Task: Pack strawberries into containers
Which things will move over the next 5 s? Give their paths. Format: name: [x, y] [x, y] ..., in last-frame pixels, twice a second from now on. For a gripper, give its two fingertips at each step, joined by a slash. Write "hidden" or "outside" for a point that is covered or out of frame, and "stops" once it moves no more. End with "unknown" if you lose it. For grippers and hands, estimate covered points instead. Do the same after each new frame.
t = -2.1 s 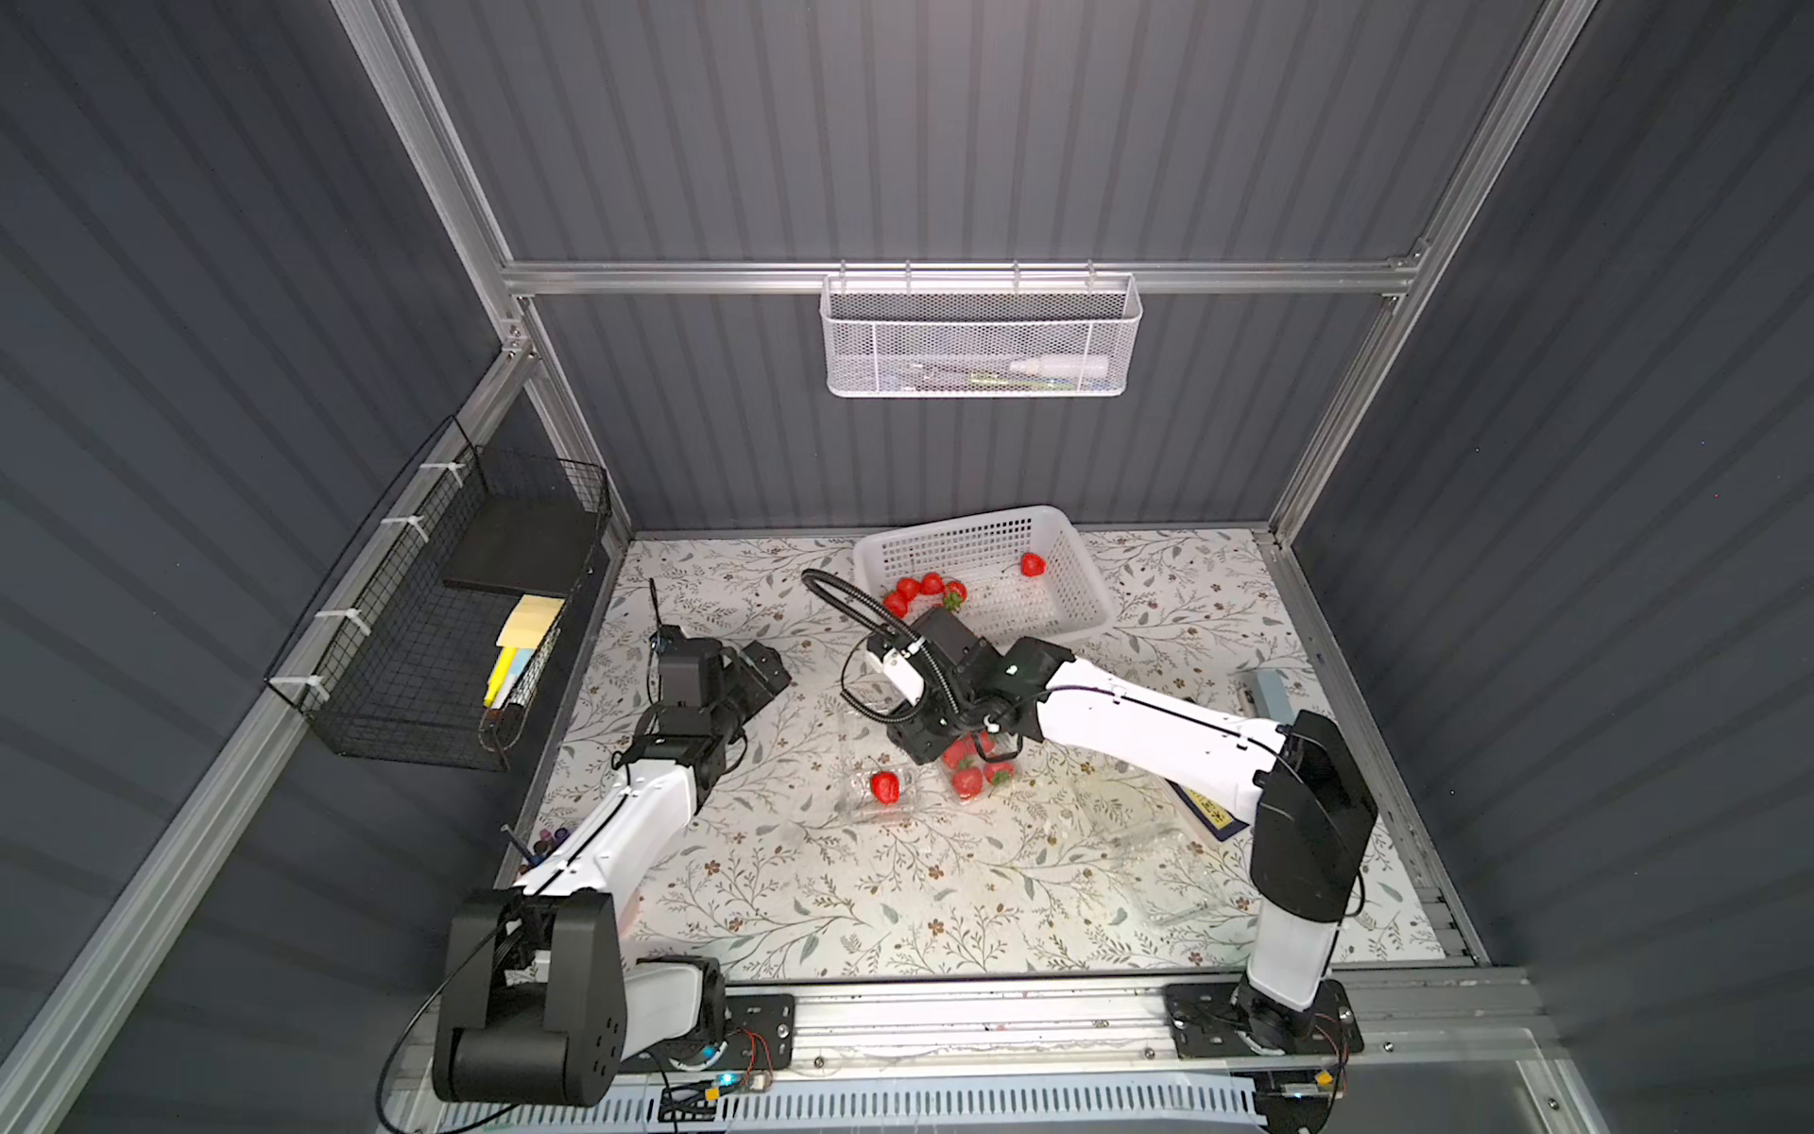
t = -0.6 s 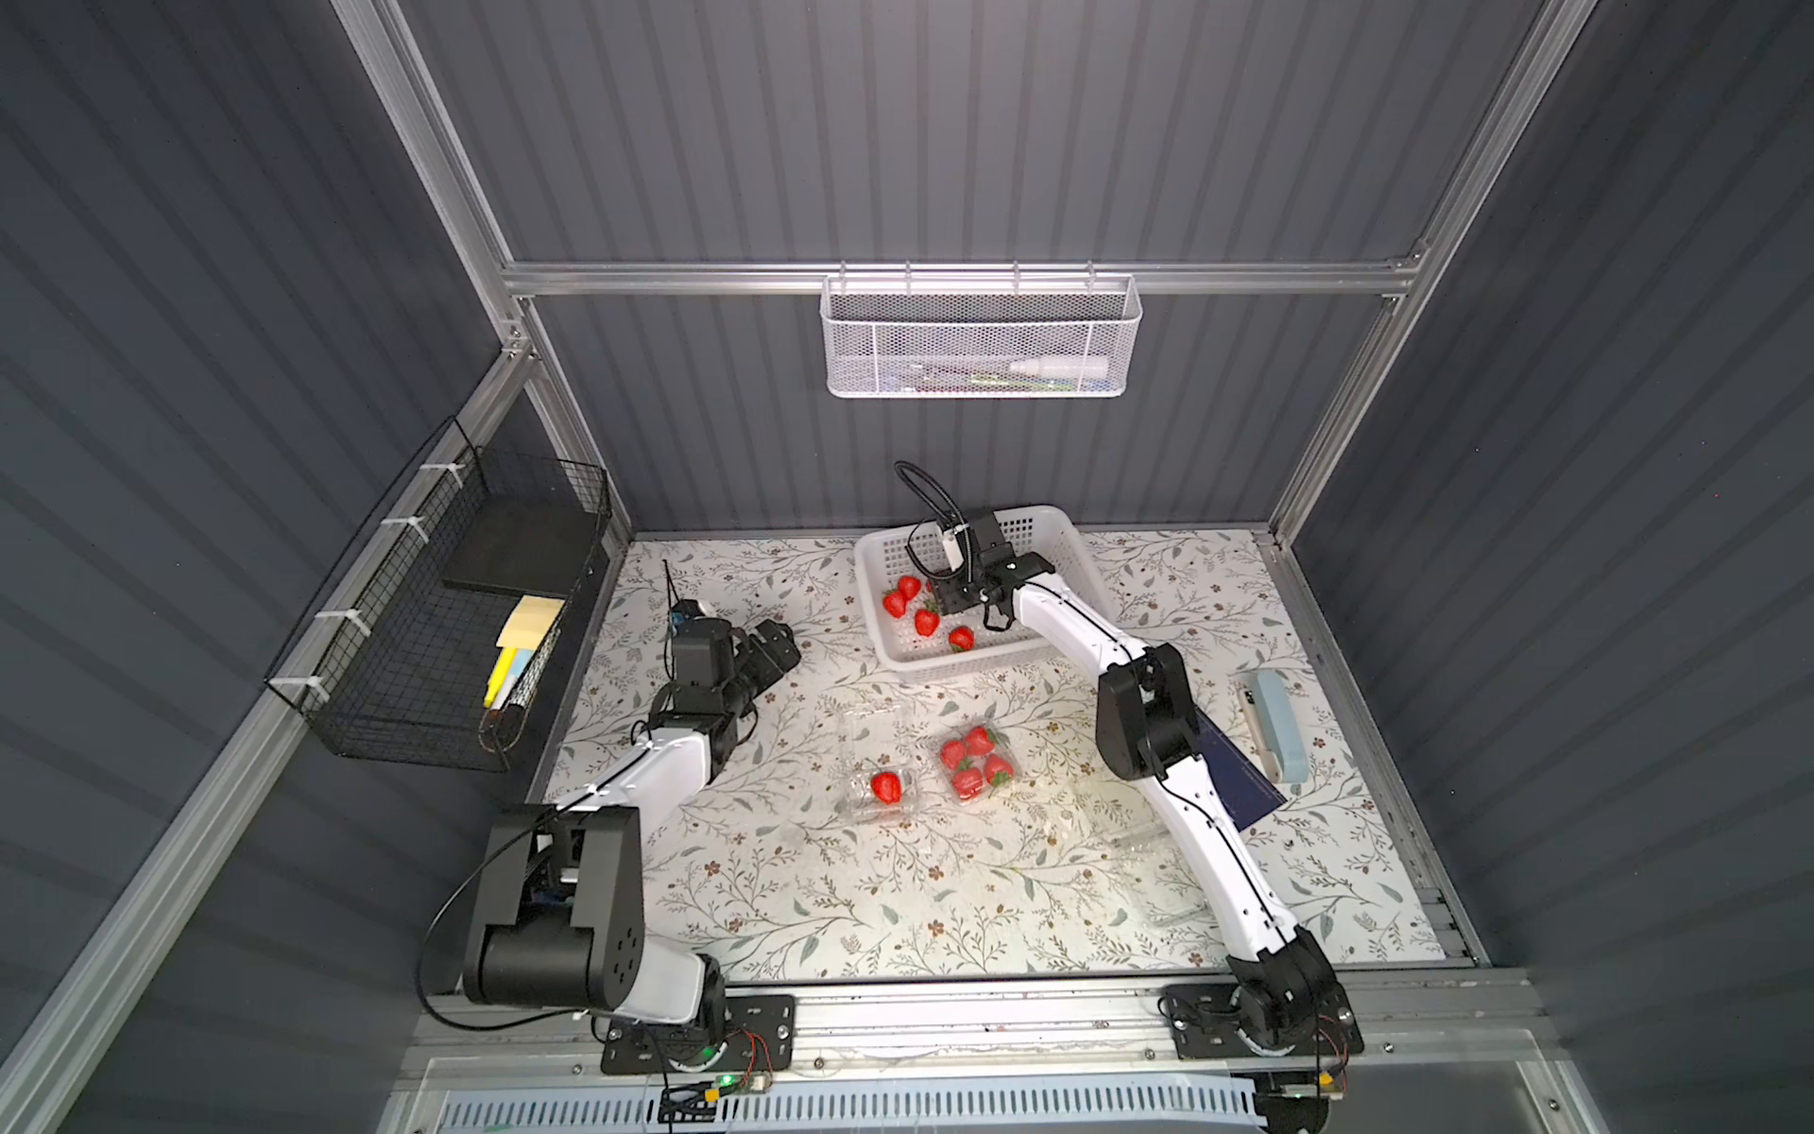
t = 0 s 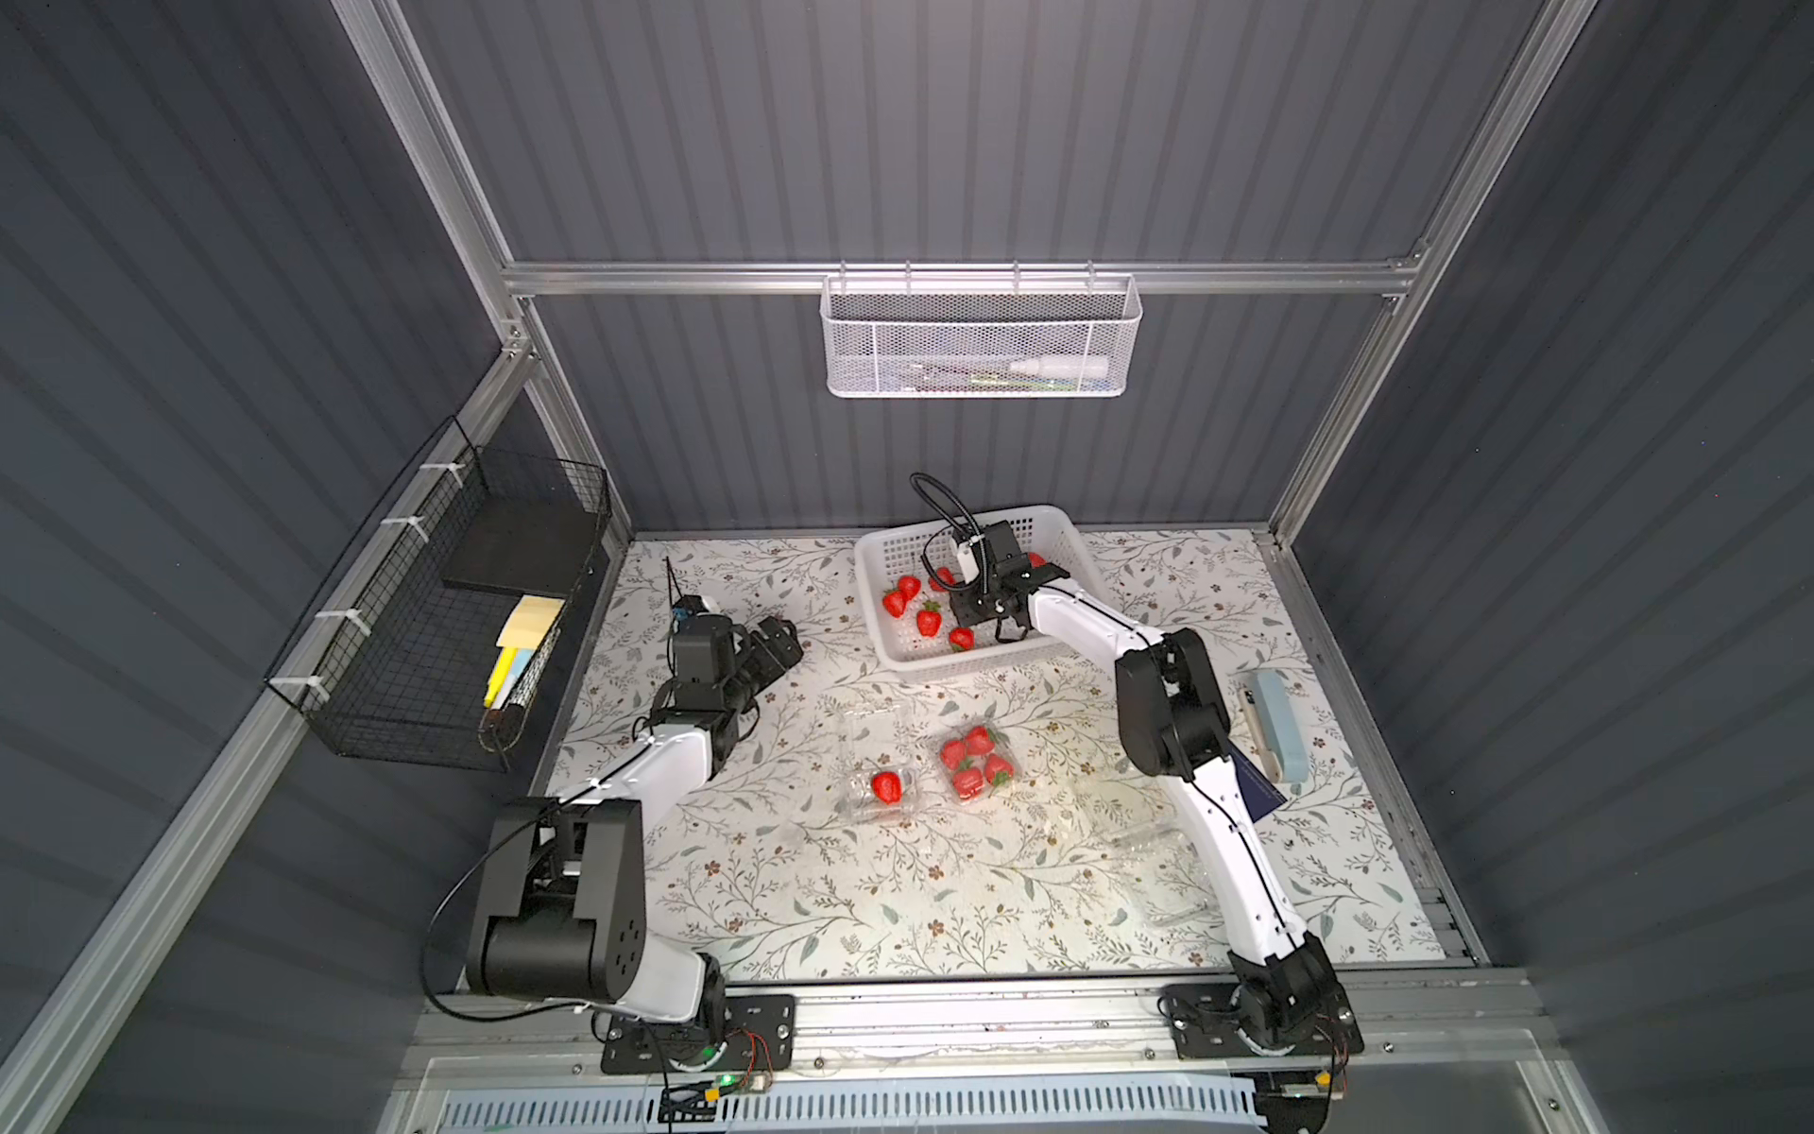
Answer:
strawberry: hidden hidden [907, 702] [872, 804] hidden hidden [893, 833] stops
left gripper: [785, 618]/[802, 652] [788, 629]/[802, 661] [787, 624]/[801, 658] [785, 618]/[797, 652] [785, 619]/[797, 655] [786, 621]/[800, 656] [797, 624]/[811, 659] [842, 621]/[852, 653] [867, 611]/[874, 645] [873, 605]/[879, 639] [865, 593]/[873, 629]
right gripper: [949, 601]/[961, 621] [958, 578]/[975, 601] [896, 699]/[917, 721] [861, 801]/[884, 821] [862, 845]/[891, 865] [875, 797]/[904, 820] [932, 647]/[952, 671] [941, 625]/[960, 645] [945, 631]/[959, 649] [953, 627]/[964, 644] [961, 612]/[972, 632]

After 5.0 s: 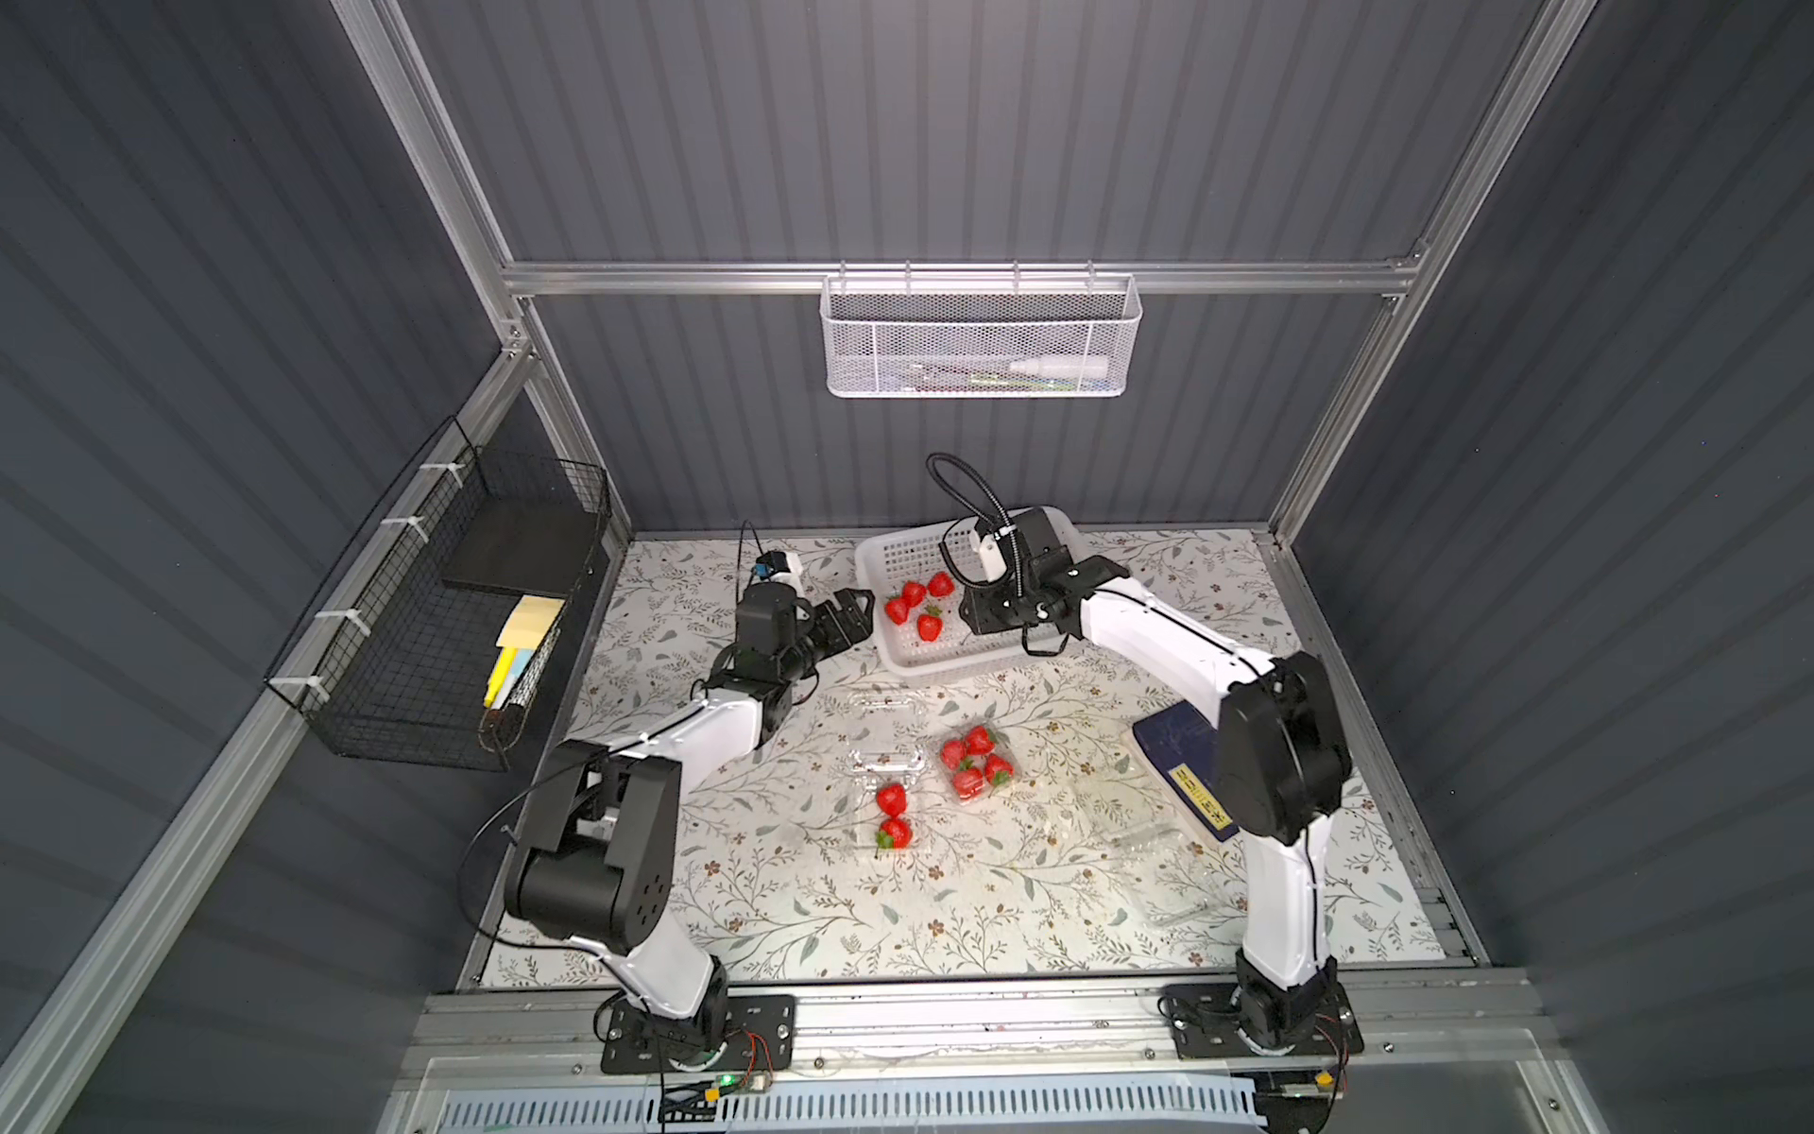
strawberry: [930, 624] hidden [930, 624] [930, 624] hidden hidden hidden hidden hidden [881, 811] [871, 828]
left gripper: [865, 593]/[873, 629] [794, 590]/[805, 624] [777, 601]/[791, 632] [781, 606]/[796, 637] [803, 603]/[818, 637] [843, 601]/[857, 635] [853, 604]/[865, 639] [850, 603]/[862, 637] [844, 599]/[856, 634] stops
right gripper: [961, 612]/[972, 632] [896, 717]/[916, 737] [856, 811]/[879, 828] [851, 799]/[883, 821] [883, 695]/[910, 722] [910, 643]/[929, 666] [913, 625]/[928, 647] [918, 612]/[933, 633] [909, 656]/[928, 678] [877, 780]/[899, 801] [856, 824]/[882, 844]

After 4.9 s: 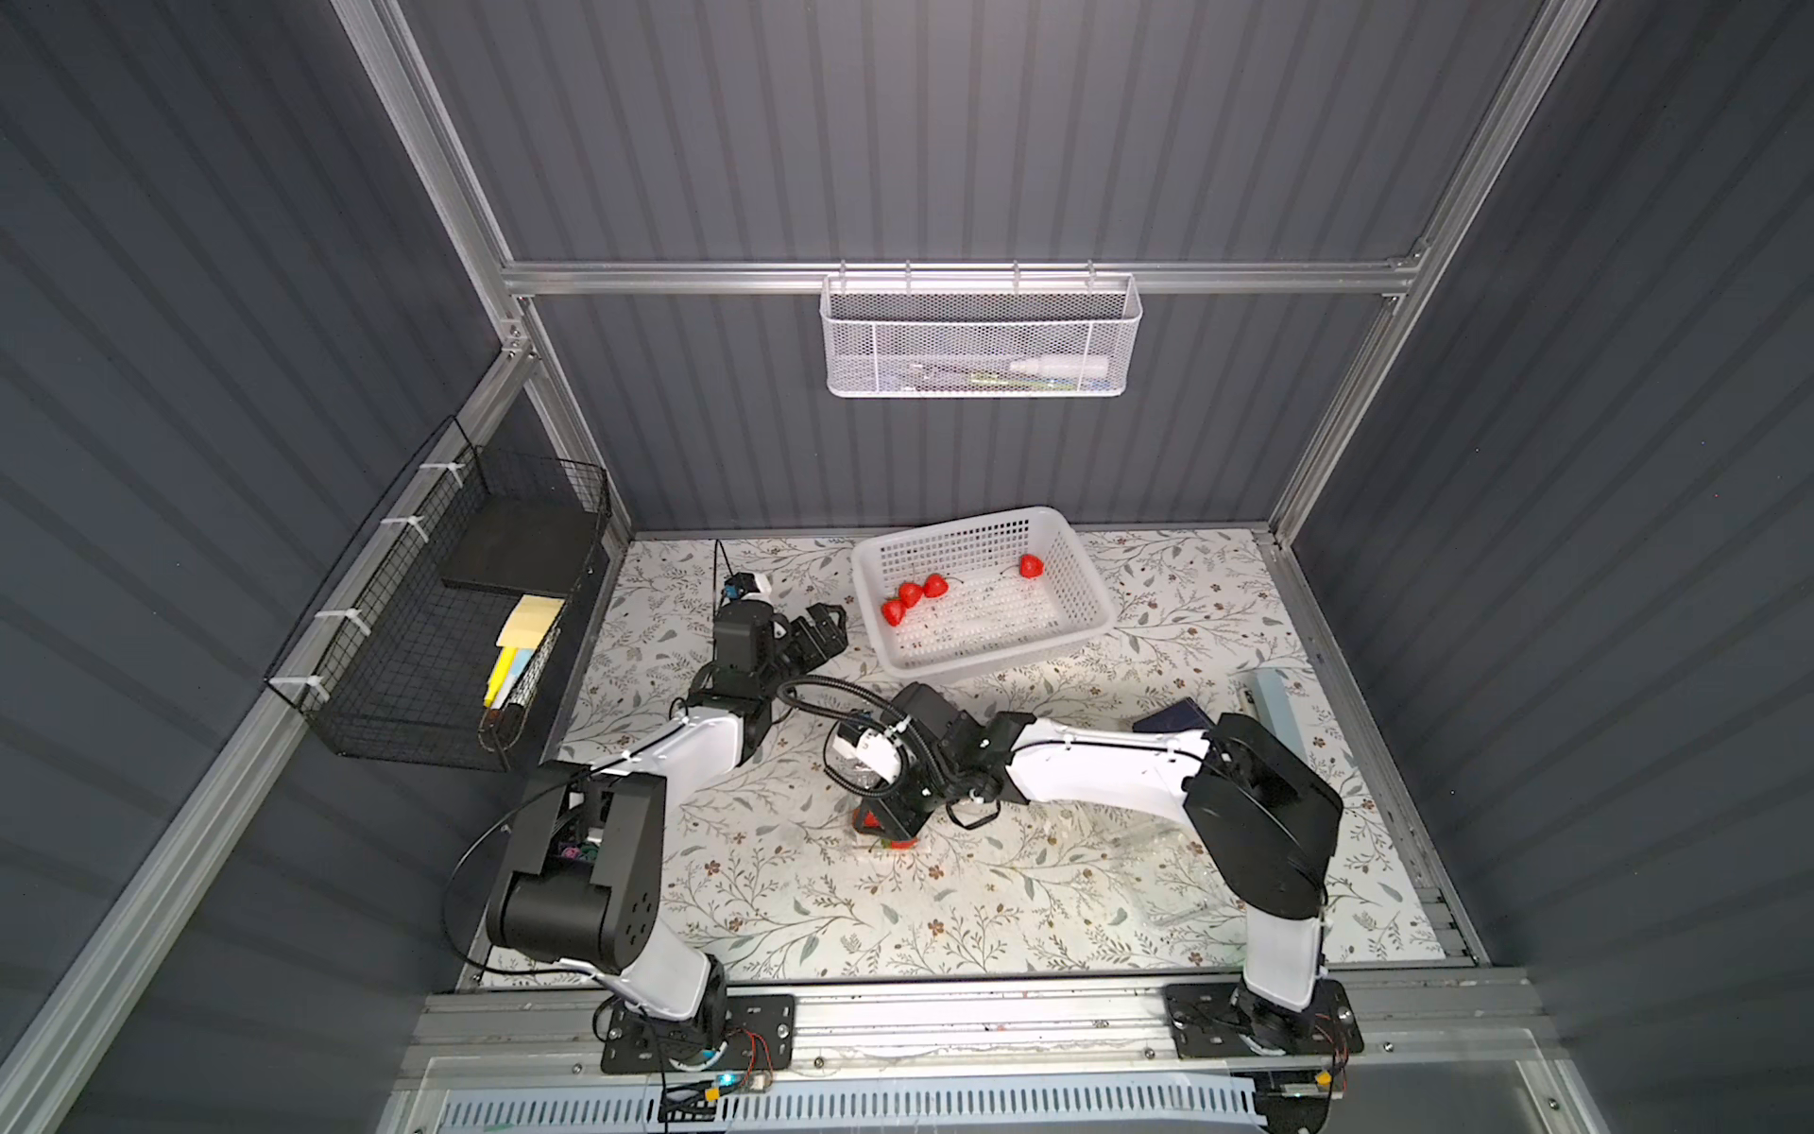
left gripper: [836, 607]/[848, 641] [836, 610]/[845, 644] [836, 610]/[845, 644] [836, 610]/[847, 646] [830, 618]/[839, 653] [796, 631]/[809, 663] [795, 638]/[806, 669] [827, 648]/[828, 679] [845, 668]/[839, 699] [860, 689]/[852, 709] [873, 688]/[862, 705]
right gripper: [856, 819]/[881, 839] [856, 836]/[884, 856] [862, 833]/[893, 853] [864, 818]/[897, 842] [848, 803]/[882, 827] [840, 804]/[865, 828] [869, 783]/[886, 805] [932, 732]/[941, 752] [946, 709]/[953, 729] [913, 695]/[930, 718] [908, 702]/[928, 723]

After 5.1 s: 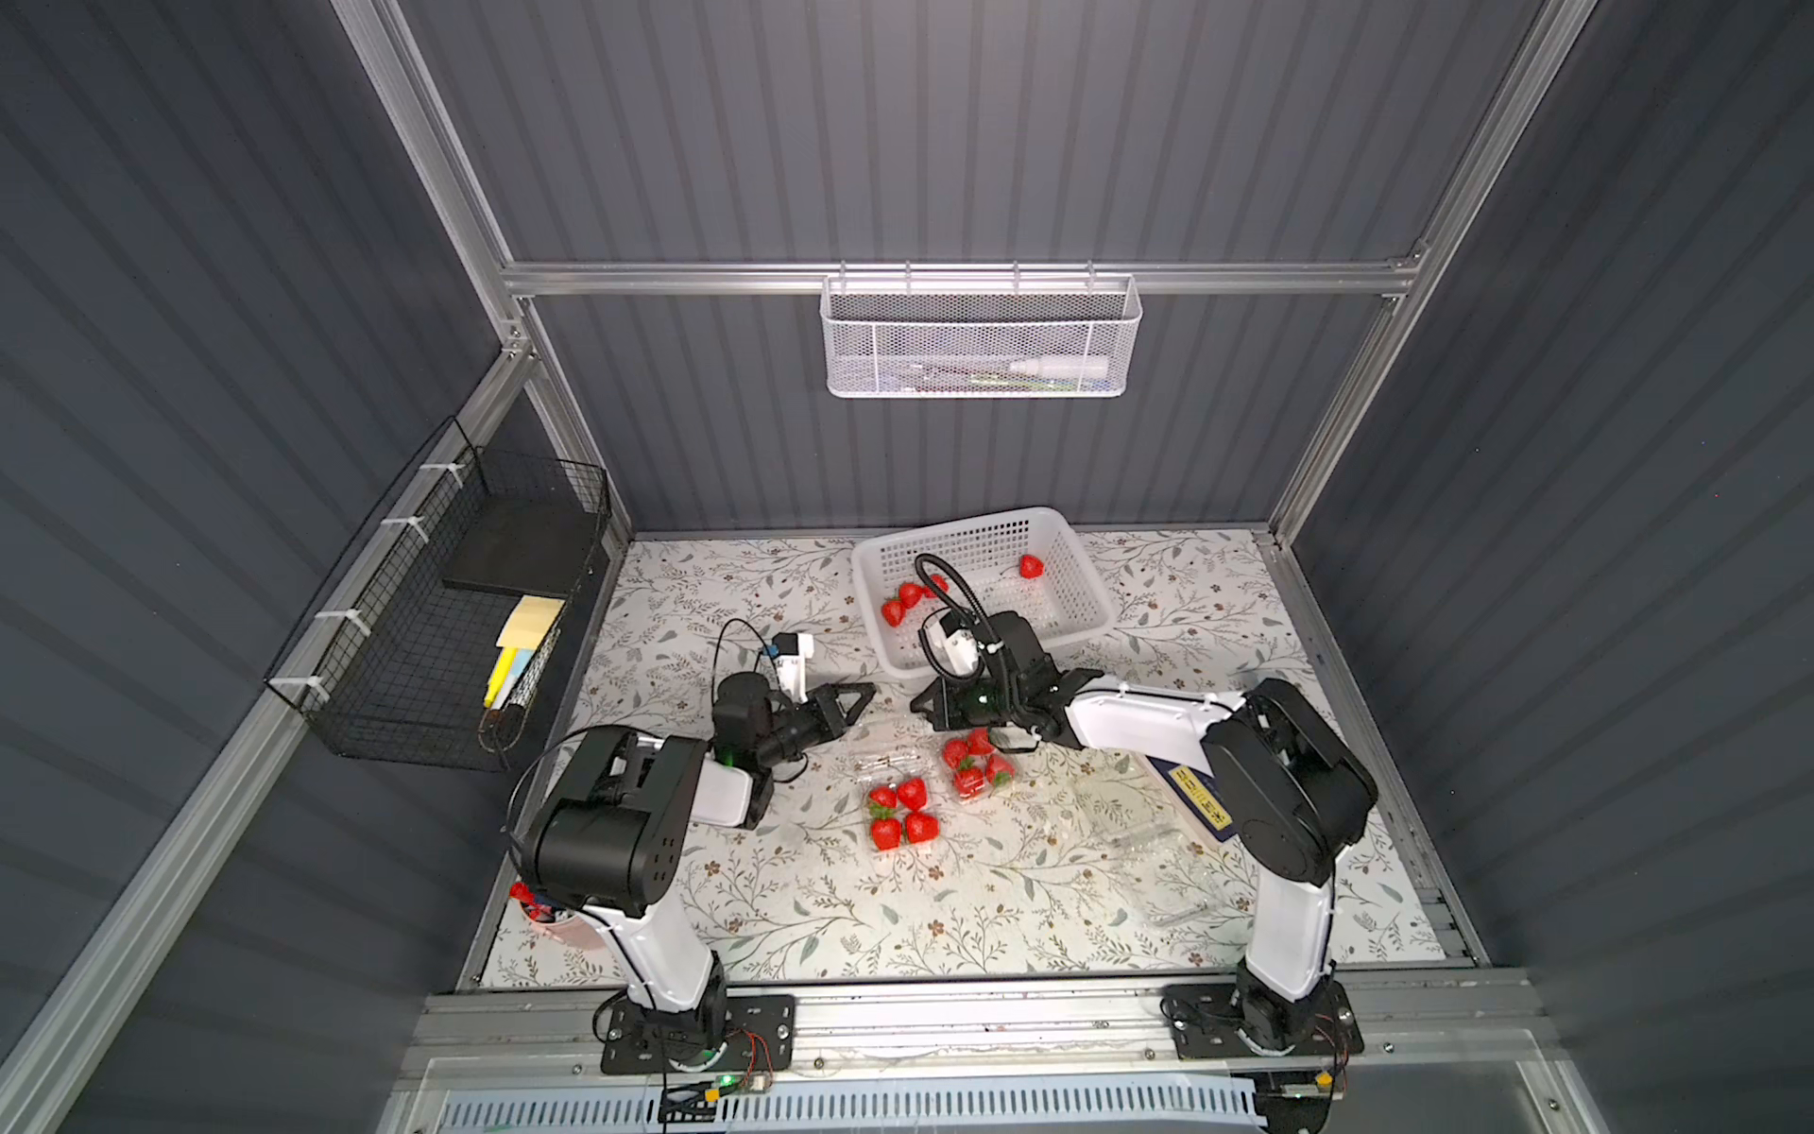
left gripper: [876, 686]/[865, 703] [885, 704]/[874, 721] [893, 743]/[881, 760] [891, 761]/[880, 779] [883, 766]/[873, 786] [867, 768]/[864, 789] [870, 818]/[873, 832] [879, 836]/[873, 850] [879, 833]/[873, 848] [879, 814]/[873, 831] [882, 779]/[879, 801]
right gripper: [910, 706]/[930, 726] [937, 692]/[954, 718] [944, 710]/[962, 737] [923, 756]/[944, 779] [899, 811]/[922, 828] [901, 814]/[924, 831] [901, 814]/[924, 831] [901, 813]/[924, 831] [901, 811]/[924, 831] stops

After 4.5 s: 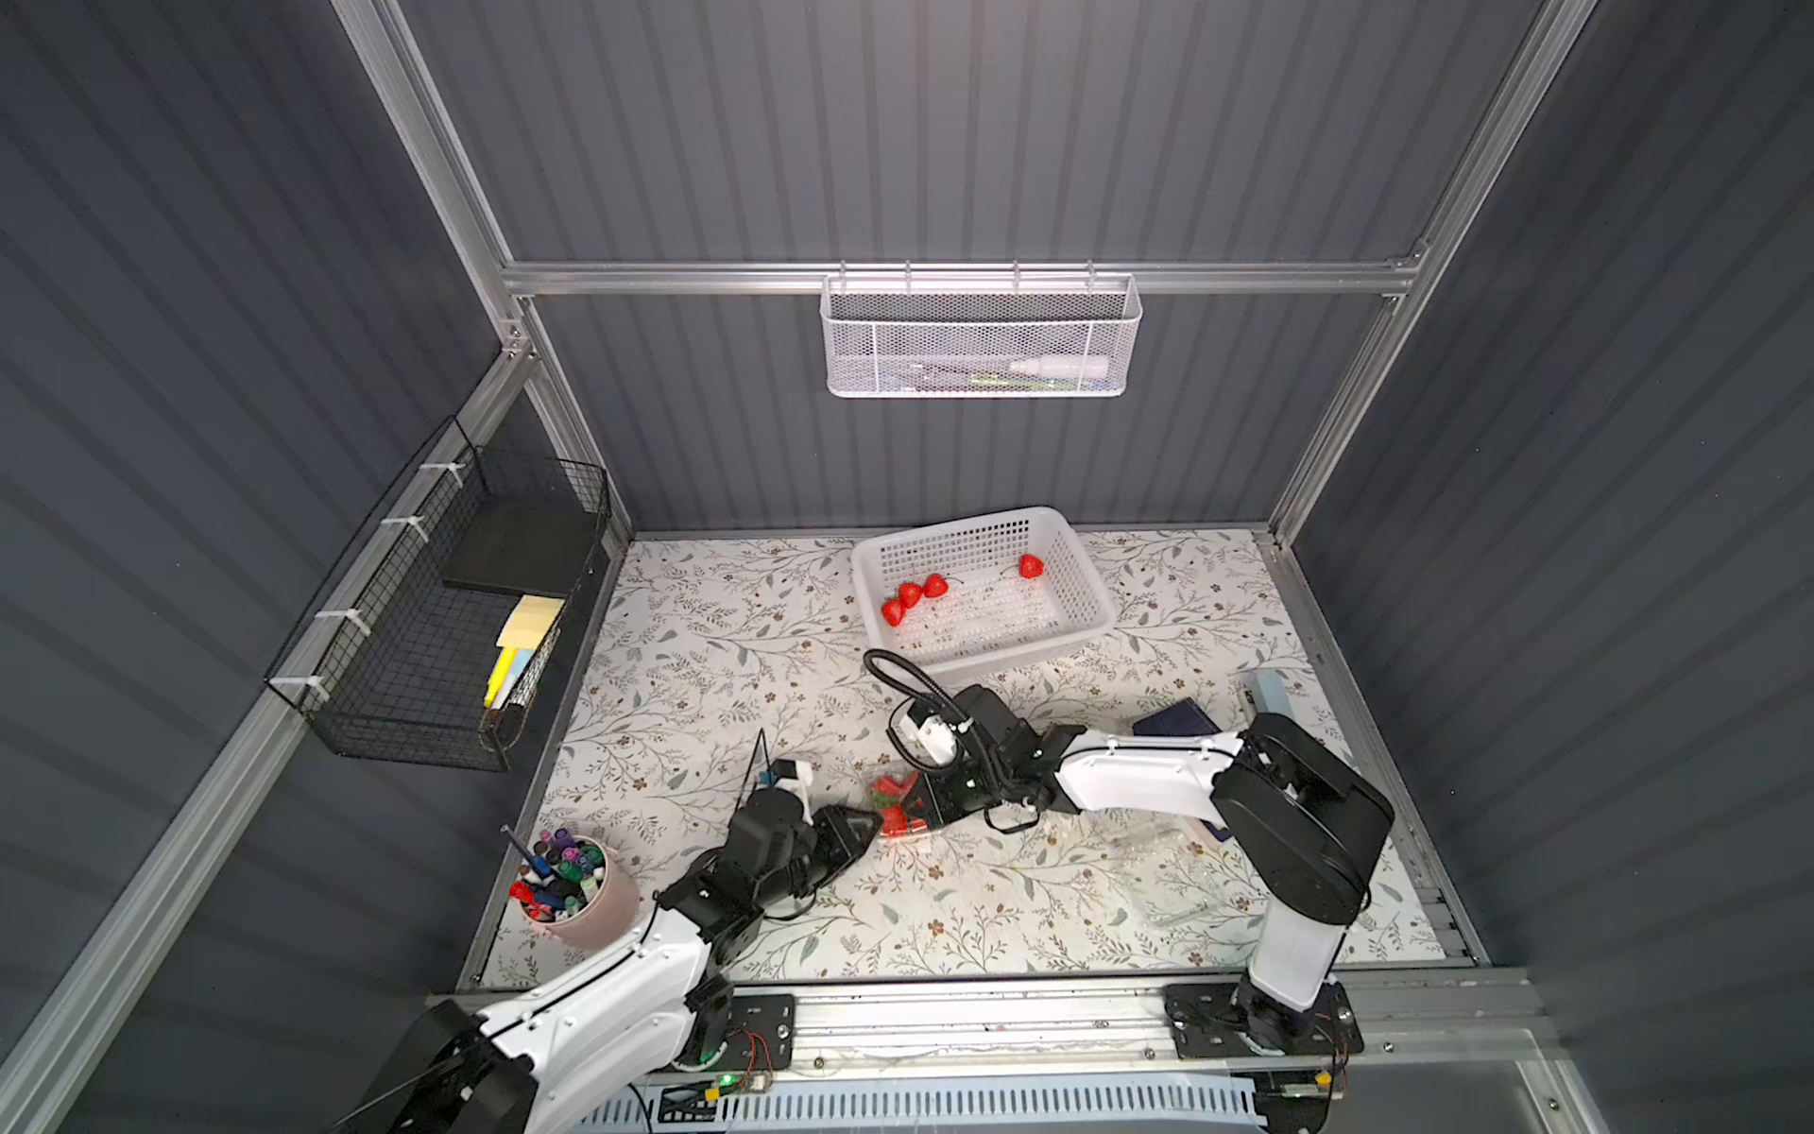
strawberry: [916, 819] [913, 805] [911, 791] stops
strawberry: [893, 819] [888, 808] [884, 798] [881, 791] stops
left gripper: [879, 814]/[873, 831] [882, 779]/[879, 801] [885, 744]/[884, 772] [892, 725]/[892, 757] [904, 731]/[904, 763] [911, 729]/[907, 760] [913, 728]/[907, 760] [911, 721]/[906, 756] [903, 708]/[901, 744] [899, 728]/[901, 762] [884, 721]/[885, 754]
right gripper: [904, 808]/[927, 825] [914, 806]/[934, 823] [924, 804]/[942, 821] [927, 795]/[944, 811] [921, 777]/[938, 791] [919, 770]/[936, 784] [919, 769]/[936, 783] [921, 764]/[939, 779] [908, 735]/[928, 752] [905, 729]/[925, 746] [919, 743]/[940, 761]

